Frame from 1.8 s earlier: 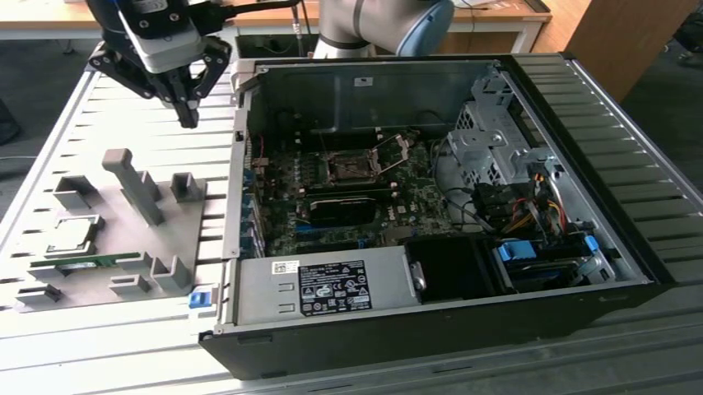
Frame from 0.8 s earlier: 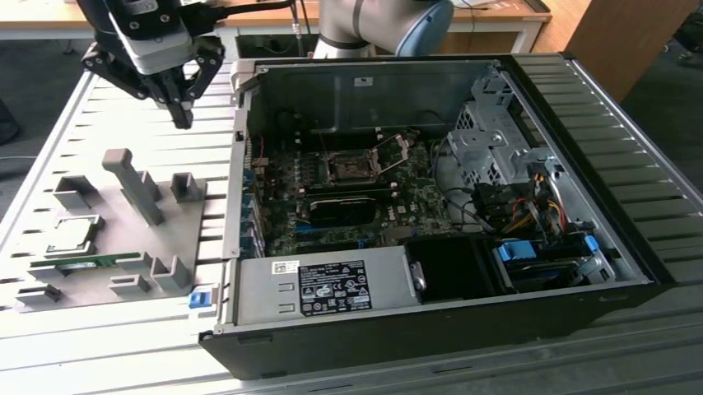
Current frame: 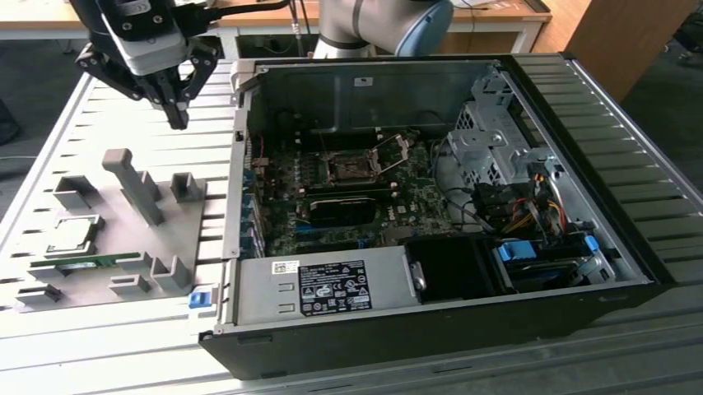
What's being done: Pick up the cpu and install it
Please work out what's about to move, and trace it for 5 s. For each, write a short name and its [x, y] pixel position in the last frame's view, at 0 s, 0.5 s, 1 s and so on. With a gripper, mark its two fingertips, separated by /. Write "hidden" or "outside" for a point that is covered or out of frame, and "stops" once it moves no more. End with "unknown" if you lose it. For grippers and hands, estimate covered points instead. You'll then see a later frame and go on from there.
gripper: [185, 140]/[184, 140] [182, 140]/[182, 140] [180, 141]/[179, 141] [177, 141]/[177, 141] [175, 142]/[174, 142] [173, 142]/[172, 142] [171, 143]/[170, 143] [168, 143]/[168, 143] [166, 144]/[166, 144] stops

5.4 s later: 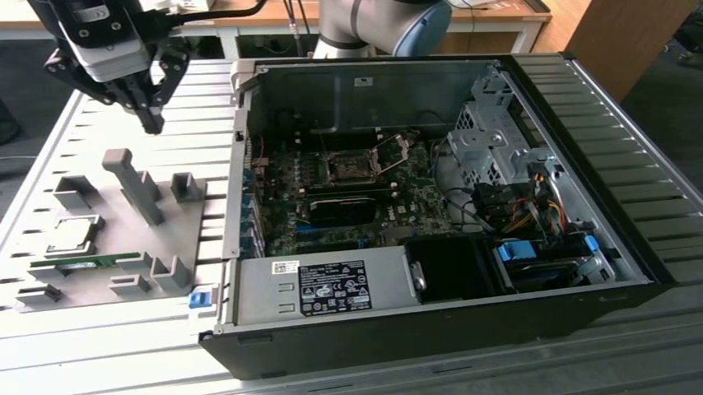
gripper: [160, 145]/[160, 145] [158, 145]/[157, 145] [155, 146]/[155, 146] [153, 147]/[152, 147] [151, 147]/[150, 147] [148, 148]/[147, 148] [145, 148]/[145, 148] [142, 149]/[141, 149] [136, 150]/[135, 150] [128, 151]/[128, 151] [122, 152]/[121, 152]

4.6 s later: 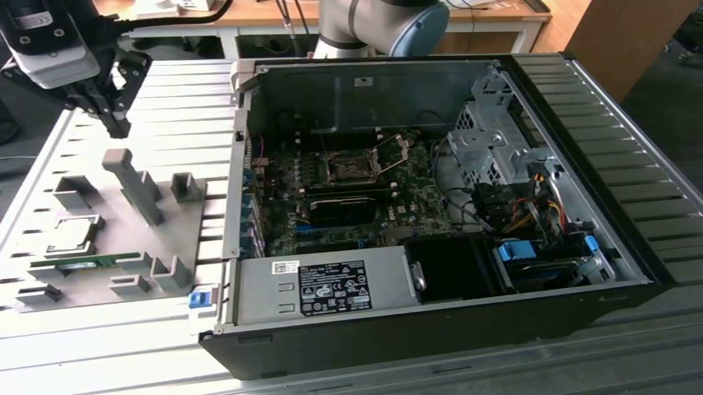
gripper: [127, 151]/[127, 151] [121, 152]/[120, 152] [115, 152]/[115, 152] [111, 153]/[110, 153] [106, 154]/[105, 154] [101, 155]/[101, 155] [97, 155]/[97, 155] [93, 156]/[92, 156] [89, 157]/[88, 157] [81, 158]/[81, 158] [78, 159]/[77, 159]

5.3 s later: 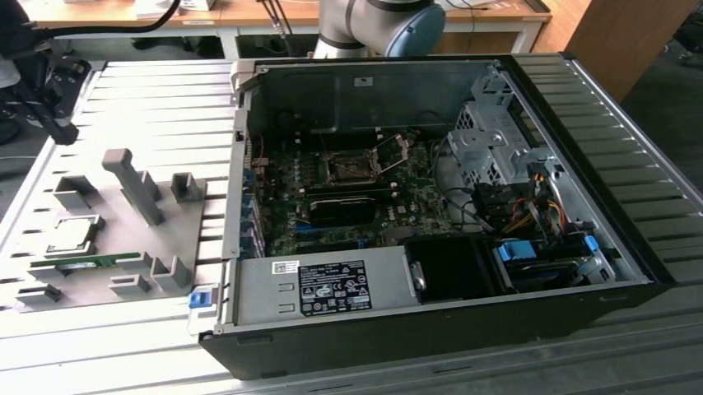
gripper: [75, 159]/[75, 159] [71, 160]/[71, 160] [68, 160]/[67, 160] [64, 161]/[64, 161] [60, 162]/[60, 162] [57, 162]/[56, 162] [53, 163]/[52, 163] [49, 164]/[49, 164] [46, 164]/[45, 164] [42, 165]/[41, 165] [37, 166]/[37, 166]

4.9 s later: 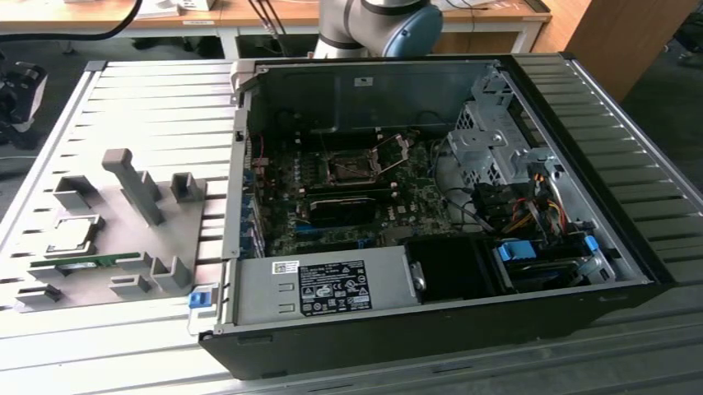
gripper: [38, 166]/[38, 166] [32, 167]/[32, 167] [27, 168]/[26, 168] [23, 168]/[23, 168] [22, 169]/[21, 169] [22, 170]/[21, 170] [23, 171]/[23, 172] [26, 175]/[25, 175] [28, 184]/[26, 184] [41, 192]/[18, 193] [51, 198]/[11, 200]

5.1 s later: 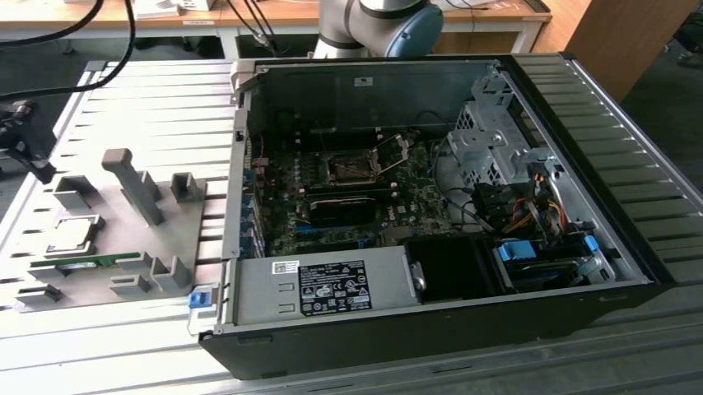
gripper: [51, 199]/[12, 201] [60, 202]/[1, 206] [67, 203]/outside [71, 207]/outside [74, 210]/outside [76, 213]/[1, 216] [77, 215]/[3, 218] [79, 217]/[5, 221] [81, 219]/[7, 222] stops

